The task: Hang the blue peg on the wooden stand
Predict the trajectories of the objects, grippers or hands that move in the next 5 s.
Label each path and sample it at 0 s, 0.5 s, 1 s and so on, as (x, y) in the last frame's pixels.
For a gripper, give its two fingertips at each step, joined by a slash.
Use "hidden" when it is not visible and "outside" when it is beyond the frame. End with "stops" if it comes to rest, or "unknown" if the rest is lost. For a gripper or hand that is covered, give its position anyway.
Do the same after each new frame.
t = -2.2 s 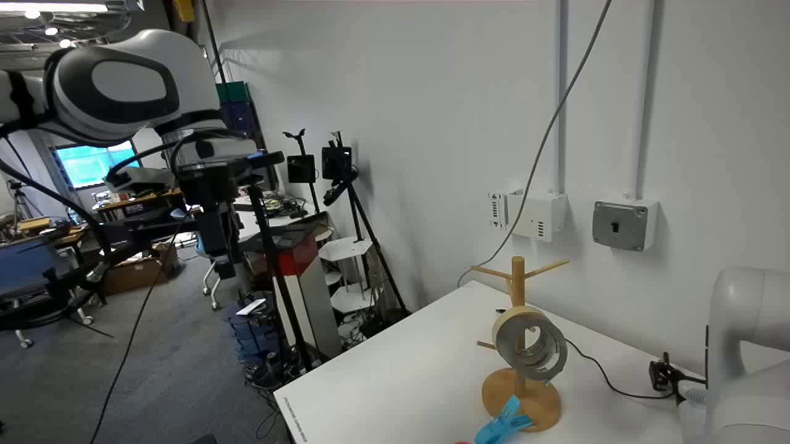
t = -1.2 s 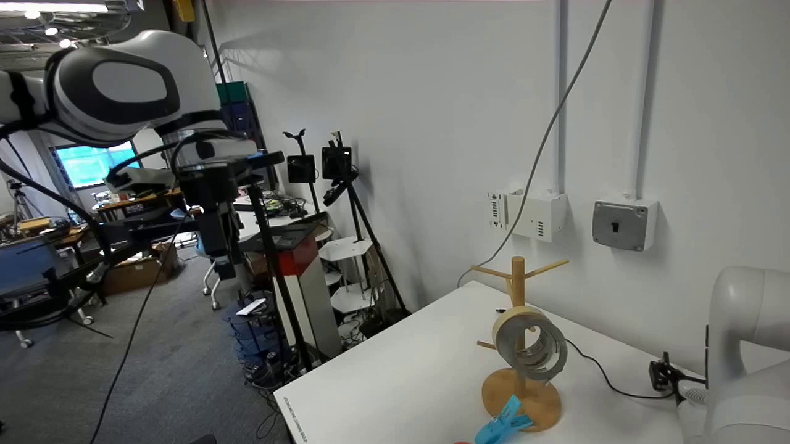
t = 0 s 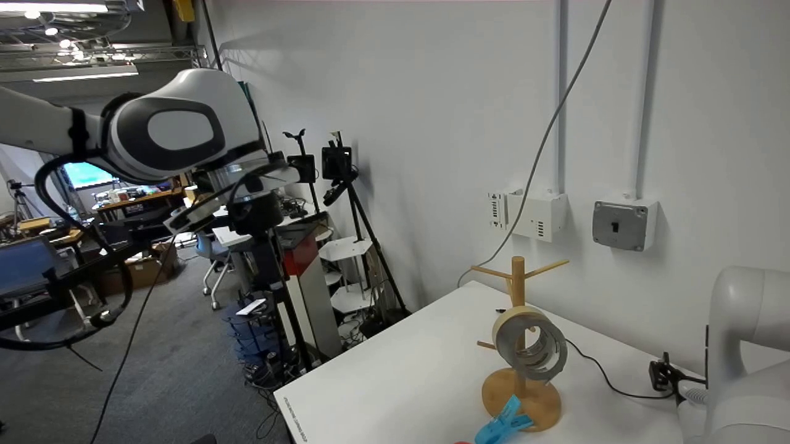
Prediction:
gripper: (286, 299)/(286, 281) (328, 309)/(326, 288) (336, 305)/(334, 284) (339, 327)/(337, 304) (364, 352)/(361, 326) (400, 370)/(394, 343) (405, 363)/(398, 338) (405, 367)/(398, 341) (422, 384)/(414, 355) (448, 407)/(438, 372) (464, 406)/(449, 374)

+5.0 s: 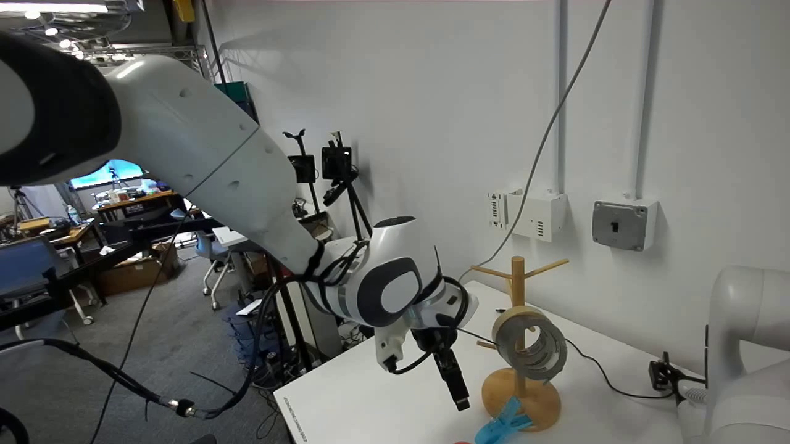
blue peg: (504, 423) (504, 423) (504, 423) (504, 423) (504, 423) (503, 423) (502, 423) (498, 420) (489, 411) (481, 402) (466, 393)
gripper: (464, 406)/(449, 374) (472, 412)/(453, 381) (472, 414)/(454, 382) (492, 424)/(468, 393) (515, 430)/(484, 399) (514, 435)/(484, 406) (505, 432)/(490, 416) (506, 432)/(497, 423) (504, 435)/(495, 426) (493, 417)/(484, 408) (467, 401)/(460, 393)

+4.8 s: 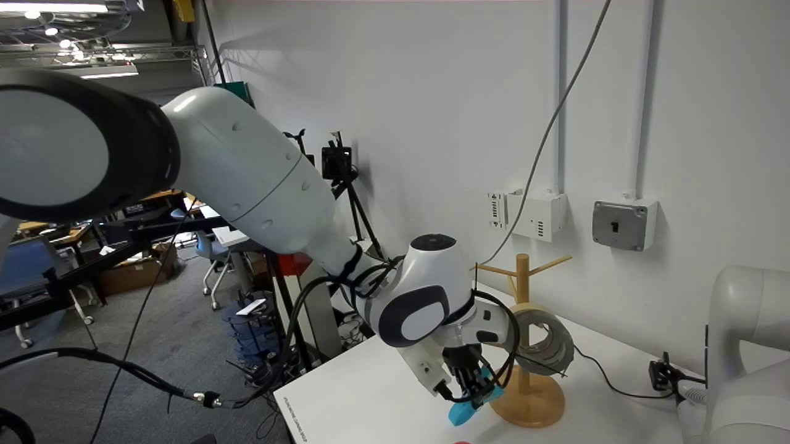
blue peg: (475, 397) (453, 388) (445, 370) (441, 350) (437, 333) (435, 331) (427, 305) (418, 272) (419, 251) (426, 235) (431, 230)
gripper: (478, 406)/(470, 397) (454, 397)/(446, 388) (448, 376)/(441, 368) (443, 353)/(435, 346) (439, 335)/(431, 328) (437, 336)/(430, 329) (433, 312)/(425, 304) (421, 278)/(412, 271) (422, 257)/(412, 251) (429, 243)/(418, 237) (433, 236)/(423, 229)

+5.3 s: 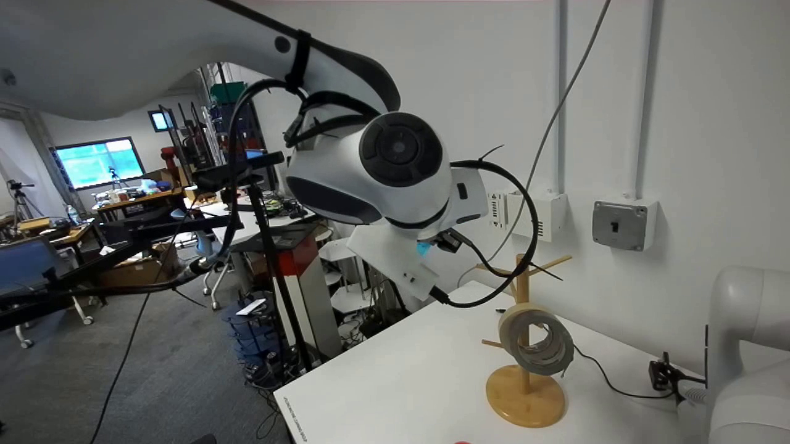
blue peg: (433, 228) (454, 230) (472, 232) hidden hidden hidden hidden hidden hidden hidden (500, 292)
gripper: (434, 243)/(423, 237) (451, 250)/(441, 244) (464, 250)/(453, 243) (470, 252)/(459, 246) (477, 259)/(466, 252) (482, 258)/(471, 251) (489, 262)/(478, 255) (495, 262)/(484, 255) (495, 261)/(483, 255) (497, 260)/(485, 255) (502, 262)/(485, 255)

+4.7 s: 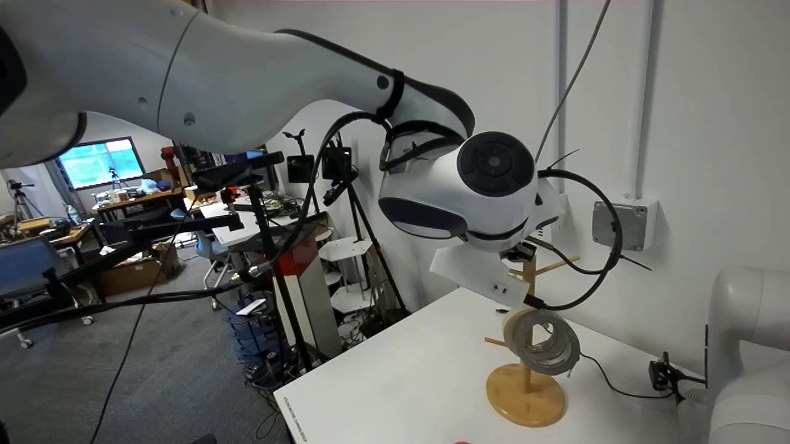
gripper: (500, 259)/(487, 254) (509, 266)/(479, 256) (514, 269)/(470, 255) (504, 277)/(460, 260) (474, 275)/(433, 257) (437, 269)/(397, 253) (413, 274)/(373, 259) stops

